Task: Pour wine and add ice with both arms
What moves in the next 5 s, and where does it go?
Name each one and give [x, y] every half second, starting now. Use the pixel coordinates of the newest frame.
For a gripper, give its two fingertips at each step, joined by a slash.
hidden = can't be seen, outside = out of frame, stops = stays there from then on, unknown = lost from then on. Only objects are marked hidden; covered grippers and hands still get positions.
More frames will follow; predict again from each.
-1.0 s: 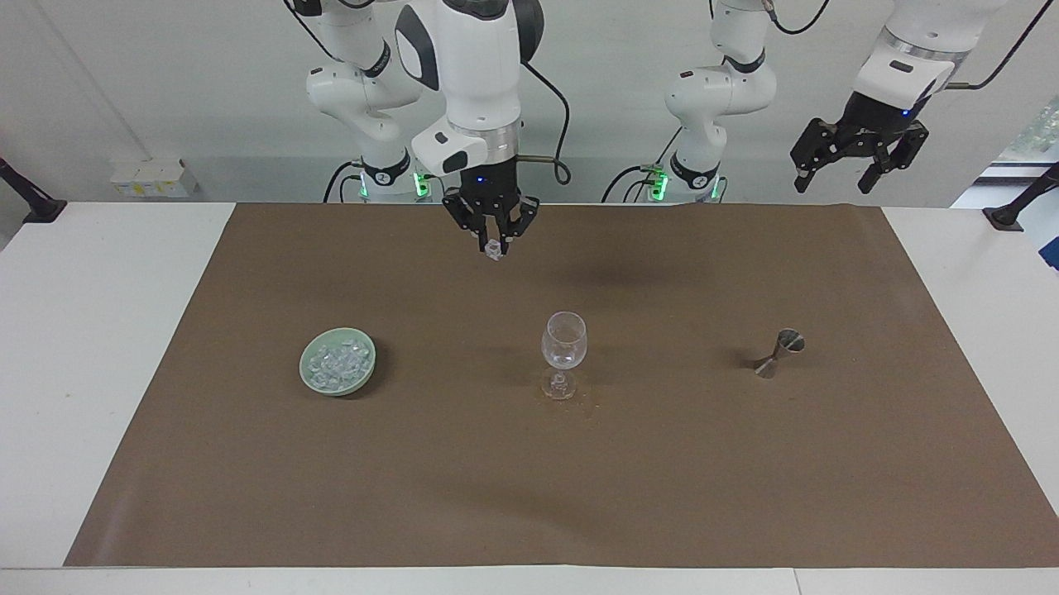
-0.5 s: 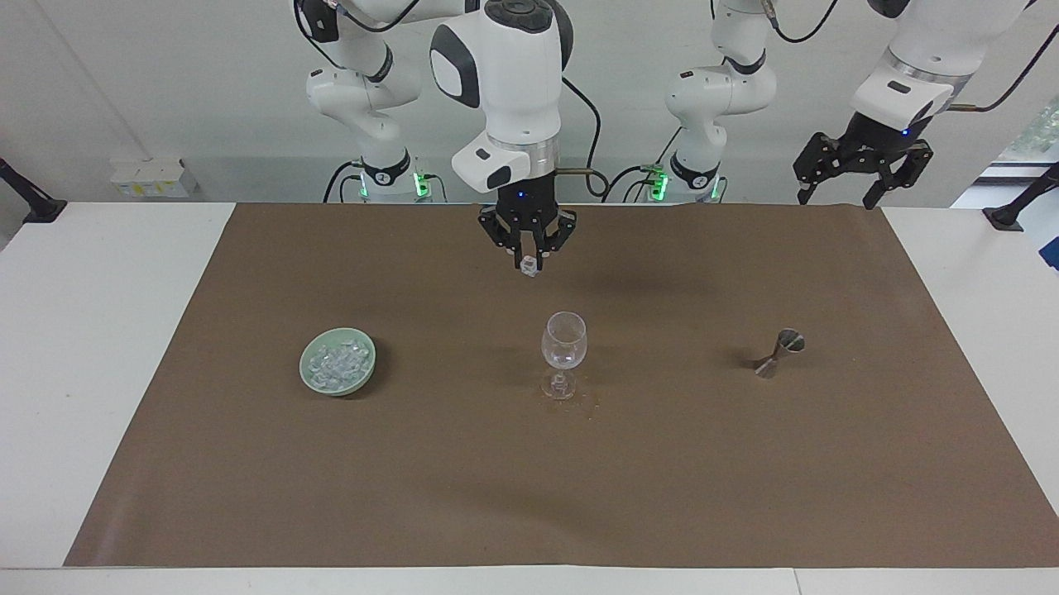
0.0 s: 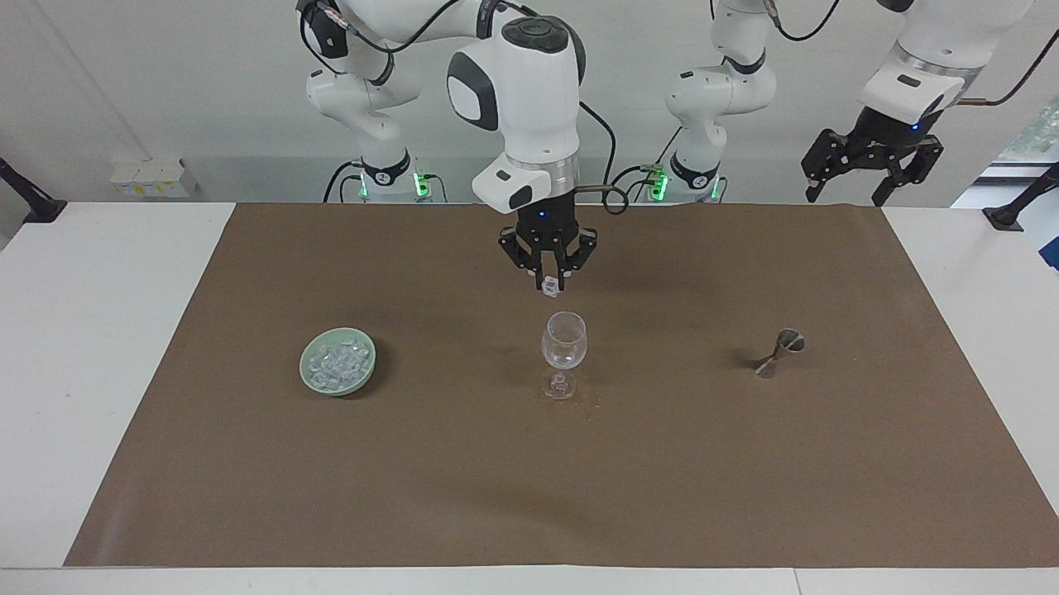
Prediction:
clear ice cube: [549, 286] [561, 306] [564, 318] [566, 326] [566, 326] [566, 332] [564, 354] stops
robot's right gripper: [541, 286]/[559, 286] [552, 306]/[570, 306] [550, 323]/[567, 324] [557, 325]/[574, 325] [557, 325]/[574, 326] [554, 325]/[575, 326] [554, 325]/[575, 326] [514, 308]/[542, 310] [413, 266]/[463, 274] [369, 245]/[420, 256] [335, 197]/[392, 211]

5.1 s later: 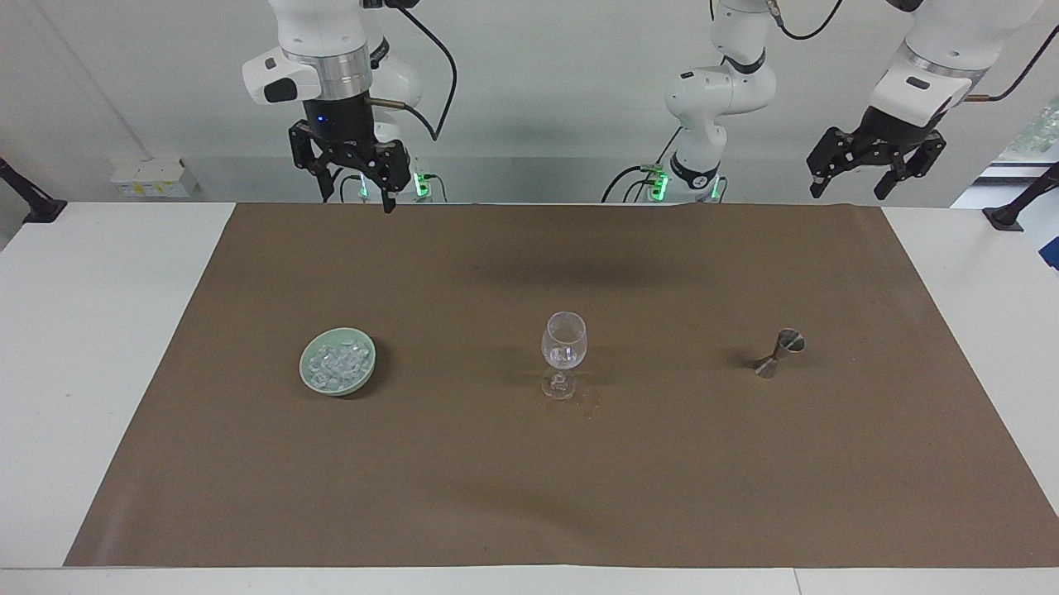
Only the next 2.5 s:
robot's right gripper: [329, 195]/[386, 208] [265, 179]/[323, 190] [249, 164]/[308, 174] stops

